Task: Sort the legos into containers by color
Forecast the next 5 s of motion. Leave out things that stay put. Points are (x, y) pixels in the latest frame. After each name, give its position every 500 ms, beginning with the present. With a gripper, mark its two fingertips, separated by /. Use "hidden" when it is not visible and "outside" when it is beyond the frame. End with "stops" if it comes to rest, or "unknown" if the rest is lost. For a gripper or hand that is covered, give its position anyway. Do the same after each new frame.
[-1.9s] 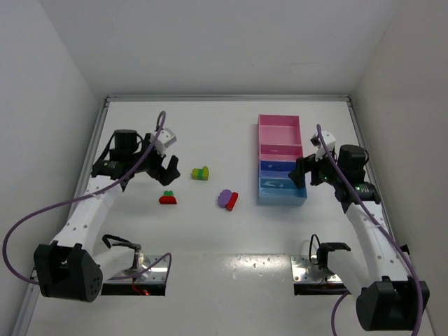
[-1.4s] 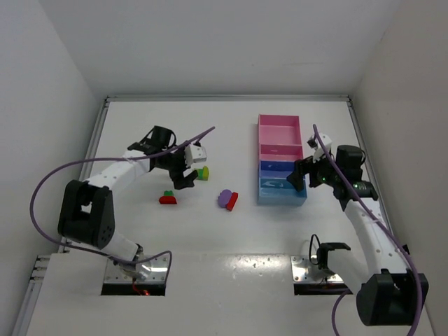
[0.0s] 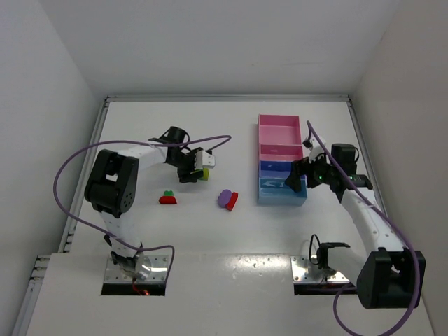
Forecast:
lime curved lego brick: (205, 173) (206, 174) (215, 174) (220, 164) (223, 163) (228, 162) (244, 154) (264, 168) (284, 184) (292, 195) (292, 195)
green square lego brick: (200, 174) (201, 174) (209, 174) (214, 165) (217, 165) (219, 166) (216, 168) (215, 166) (215, 163) (217, 164) (224, 166)
lime square lego brick: hidden hidden hidden (209, 167) (212, 167) (214, 168) (211, 170) (211, 168) (211, 165) (212, 166) (219, 167)
robot's left gripper: (197, 167)/(197, 182) (197, 170)/(196, 178) (203, 172)/(204, 181) (208, 165)/(211, 173) (213, 163)/(216, 172) (214, 165)/(216, 173) (209, 168)/(212, 176) (208, 164)/(211, 171) (209, 162)/(211, 170) (210, 163)/(213, 171) (218, 166)/(221, 173)
robot's right gripper: (285, 181)/(304, 172) (285, 181)/(303, 172) (273, 166)/(287, 161) (238, 162)/(247, 160) (223, 166)/(232, 164) (226, 166)/(227, 166) (244, 159)/(247, 158) (282, 192)/(287, 188) (285, 188)/(290, 185) (273, 190)/(283, 180) (246, 174)/(251, 172)

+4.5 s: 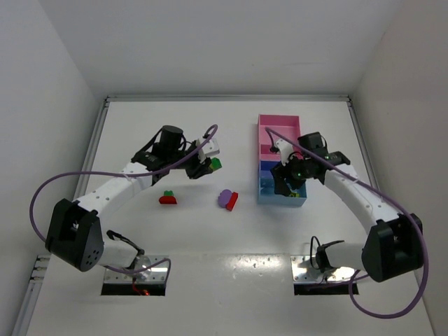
green square lego brick: (216, 164) (223, 166) (231, 170) (234, 172) (236, 171) (256, 141) (272, 128) (277, 134) (283, 130) stops
lime square lego brick: (211, 166) (218, 167) (227, 171) (230, 173) (232, 172) (225, 181) (227, 171) (238, 164) (265, 176) (271, 182) (274, 191)
robot's left gripper: (210, 163)/(212, 171) (217, 165)/(220, 173) (226, 170)/(228, 178) (229, 172)/(231, 180) (229, 170)/(231, 178) (222, 179)/(224, 187) (224, 168)/(226, 176) (233, 157)/(236, 165) (264, 174)/(266, 181) (269, 180)/(271, 187) (271, 178)/(274, 191)
robot's right gripper: (275, 191)/(285, 181) (247, 176)/(253, 173) (235, 167)/(241, 169) (230, 169)/(235, 171) (233, 168)/(236, 169) (255, 133)/(259, 133) (276, 116)/(282, 117) (274, 119)/(290, 119) (299, 101)/(318, 103) (303, 108)/(322, 111) (303, 108)/(322, 111)

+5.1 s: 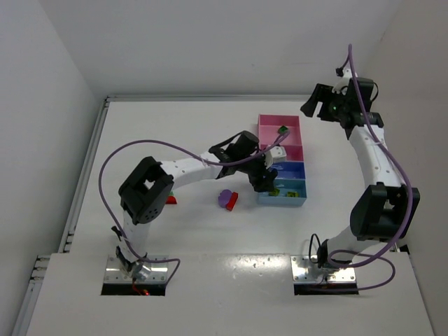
long red lego brick: (232, 201) (232, 201) (232, 201) (232, 201) (232, 201) (232, 201) (235, 195) (237, 176) (240, 162) (245, 158) (269, 147)
rounded purple lego piece: (223, 198) (223, 198) (223, 198) (223, 198) (223, 198) (223, 198) (227, 192) (228, 175) (230, 163) (229, 161) (221, 158)
scalloped purple lego piece: (226, 197) (226, 197) (226, 197) (226, 197) (226, 197) (226, 197) (230, 191) (231, 174) (233, 161) (232, 159) (224, 156)
robot's left gripper: (271, 176)/(275, 190) (231, 159)/(230, 176) (219, 184)/(213, 201) (228, 187)/(220, 206) (231, 190)/(221, 210) (232, 190)/(223, 209) (232, 188)/(227, 203) (230, 162)/(233, 179) (231, 154)/(235, 170) (230, 151)/(235, 168) (218, 148)/(224, 164)
robot's right gripper: (303, 108)/(321, 111) (293, 120)/(309, 121) (291, 122)/(307, 123) (290, 125)/(306, 126) (290, 127)/(305, 128) (290, 128)/(305, 129) (285, 134)/(299, 136) (249, 152)/(256, 154) (235, 159)/(240, 162) (238, 159)/(240, 160) (270, 139)/(274, 139)

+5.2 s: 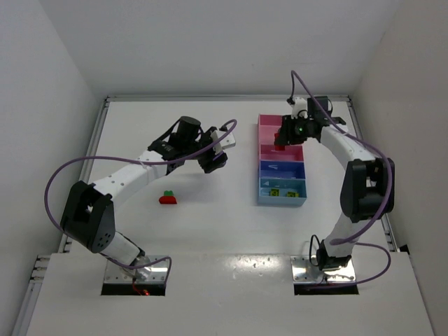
long red lego brick: (279, 141) (286, 152) (283, 158) stops
robot's left gripper: (218, 148)/(224, 164) (218, 148)/(224, 164) (219, 148)/(226, 164) (225, 150)/(230, 165) (224, 148)/(230, 163) (224, 148)/(230, 163) (224, 148)/(230, 163) (224, 147)/(231, 163) (216, 151)/(224, 166) (212, 151)/(215, 159) (215, 158)/(216, 161)
robot's right gripper: (277, 143)/(283, 142) (284, 150)/(292, 148) (267, 145)/(277, 142) (236, 152)/(239, 155) (230, 155)/(233, 158) (227, 157)/(230, 159) (227, 157)/(229, 158) (227, 155)/(229, 157) (227, 155)/(229, 156) (228, 154)/(229, 155) (230, 157)/(231, 158)

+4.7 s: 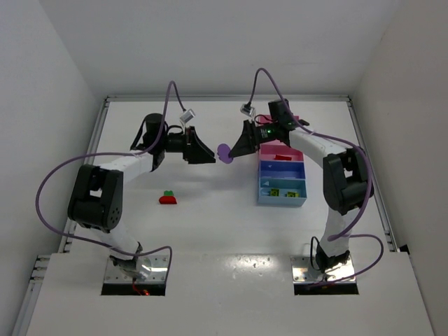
rounded purple lego piece: (224, 153) (223, 157) (220, 159) (221, 163) (221, 165) (215, 161) (212, 158) (212, 159) (212, 159) (223, 157) (247, 151)
scalloped purple lego piece: (227, 153) (226, 156) (223, 158) (230, 152) (250, 140) (271, 155) (285, 164) (285, 168) (287, 172) (288, 176) (288, 177)
robot's left gripper: (214, 155)/(216, 160) (216, 157)/(216, 161) (219, 158)/(219, 161) (220, 161)/(220, 163) (220, 164)/(220, 167) (211, 154)/(214, 159) (209, 155)/(213, 159) (209, 155)/(213, 160) (209, 156)/(213, 160) (213, 157)/(217, 162) (247, 145)/(251, 152)
robot's right gripper: (229, 155)/(230, 155) (228, 159)/(230, 159) (225, 160)/(226, 160) (227, 160)/(228, 160) (253, 139)/(255, 138) (276, 162)/(281, 159) (287, 170)/(292, 166) (289, 170)/(292, 165) (289, 174)/(292, 168) (286, 166)/(294, 155) (308, 139)/(329, 134)

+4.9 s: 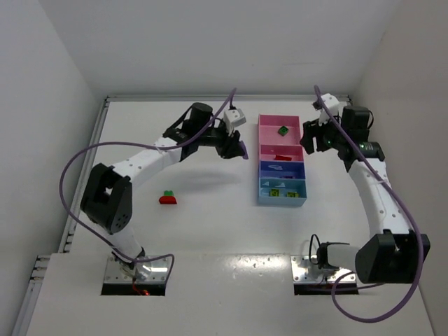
rounded purple lego piece: (243, 150) (264, 157) (274, 170) (276, 171) (276, 171) (276, 171) (276, 171) (276, 171) (276, 171) hidden hidden
sloped red lego brick: (167, 200) (167, 200) (167, 200) (167, 200) (167, 200) hidden hidden hidden (216, 169) (232, 180) (237, 186)
robot's left gripper: (242, 146)/(245, 153) (263, 156)/(266, 163) (265, 160)/(270, 171) (241, 130)/(250, 143) (169, 184)/(171, 199) (166, 194)/(165, 209) (169, 191)/(168, 206) (179, 184)/(180, 195) (222, 161)/(223, 167) (237, 180)/(235, 182) (243, 186)/(240, 189)
robot's right gripper: (302, 141)/(319, 134) (331, 135)/(356, 138) (335, 135)/(359, 140) (309, 140)/(329, 140) (291, 146)/(309, 142) (290, 147)/(308, 143) (288, 149)/(306, 145) (275, 152)/(287, 149) (244, 158)/(248, 150) (256, 180)/(257, 160) (257, 190)/(252, 167)

